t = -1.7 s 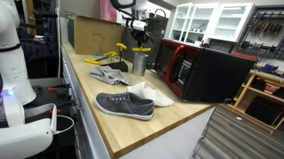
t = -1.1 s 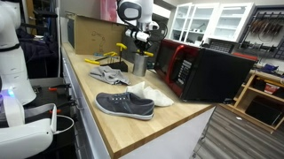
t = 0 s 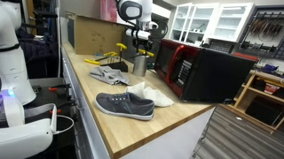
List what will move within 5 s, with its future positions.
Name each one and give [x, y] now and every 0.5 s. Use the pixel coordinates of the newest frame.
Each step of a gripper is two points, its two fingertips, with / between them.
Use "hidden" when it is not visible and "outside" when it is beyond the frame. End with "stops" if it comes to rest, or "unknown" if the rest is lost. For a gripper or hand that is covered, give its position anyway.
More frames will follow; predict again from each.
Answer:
gripper: [146, 55]/[138, 53] [148, 51]/[136, 49] [142, 51]/[130, 47] [142, 51]/[130, 47] [148, 45]/[136, 44] [154, 47]/[143, 46] [153, 43]/[142, 41] [153, 48]/[143, 46] [150, 52]/[140, 50] stops

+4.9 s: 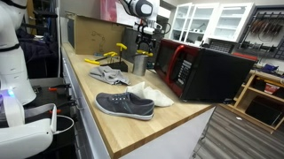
yellow T-handle hex key: [143, 60] [143, 60] [143, 60] [143, 59] [143, 59] [143, 58] [145, 50] [148, 44] [148, 42] [147, 44] [145, 40]
gripper: [149, 53]/[139, 50] [149, 51]/[139, 48] [148, 52]/[138, 49] [147, 55]/[138, 51] [144, 55]/[140, 54] [143, 54]/[142, 54] [146, 47]/[144, 46] [151, 37]/[149, 36] [149, 38]/[148, 38] [149, 41]/[147, 41] [149, 38]/[147, 38]

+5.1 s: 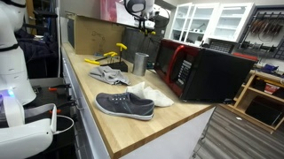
yellow T-handle hex key: [145, 39] [144, 33] [142, 33] [142, 29] [145, 28] [146, 29] [147, 34] [148, 37] [148, 39] [149, 41] [149, 43]
gripper: [147, 36]/[146, 36] [146, 30]/[144, 29] [144, 30]/[142, 30] [145, 25]/[144, 24] [148, 23]/[146, 22] [149, 27]/[148, 26] [150, 31]/[148, 30] [150, 37]/[149, 36] [150, 39]/[148, 38] [151, 37]/[149, 36] [152, 39]/[151, 38]

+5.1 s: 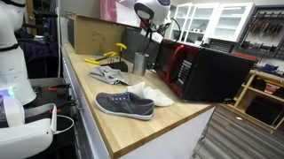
yellow T-handle hex key: [150, 43] [148, 48] [146, 52] [145, 56] stops
gripper: [152, 41]/[151, 40] [151, 45]/[149, 44] [150, 44]/[148, 43] [150, 45]/[143, 41] [152, 39]/[142, 33] [150, 29]/[140, 22] [150, 27]/[139, 20] [150, 28]/[139, 21] [148, 29]/[137, 22] [140, 29]/[130, 22] [144, 31]/[134, 24]

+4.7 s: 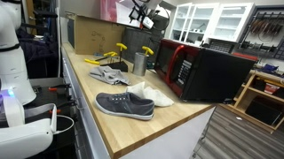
yellow T-handle hex key: [145, 57] [145, 57] [145, 57] [145, 57] [145, 57] [145, 57] [145, 57] [145, 57] [145, 57] [144, 55] [144, 46]
gripper: [141, 30]/[131, 23] [144, 31]/[134, 25] [141, 35]/[132, 29] [144, 39]/[134, 34] [148, 41]/[138, 37] [152, 45]/[141, 41] [151, 48]/[142, 44] [151, 51]/[141, 47] [147, 53]/[143, 51] [147, 52]/[144, 51] [148, 45]/[145, 44]

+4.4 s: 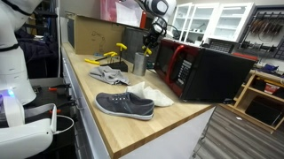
yellow T-handle hex key: [144, 57] [144, 48] [145, 39] [143, 33] [140, 36] [138, 41] [137, 44] [135, 45] [132, 43] [130, 43] [130, 47]
gripper: [147, 52]/[144, 52] [148, 47]/[145, 47] [148, 33]/[145, 32] [146, 26]/[143, 25] [143, 30]/[140, 29] [141, 36]/[139, 34] [141, 37]/[138, 36] [137, 41]/[134, 40] [134, 35]/[131, 34] [132, 37]/[130, 36] [133, 41]/[130, 40]

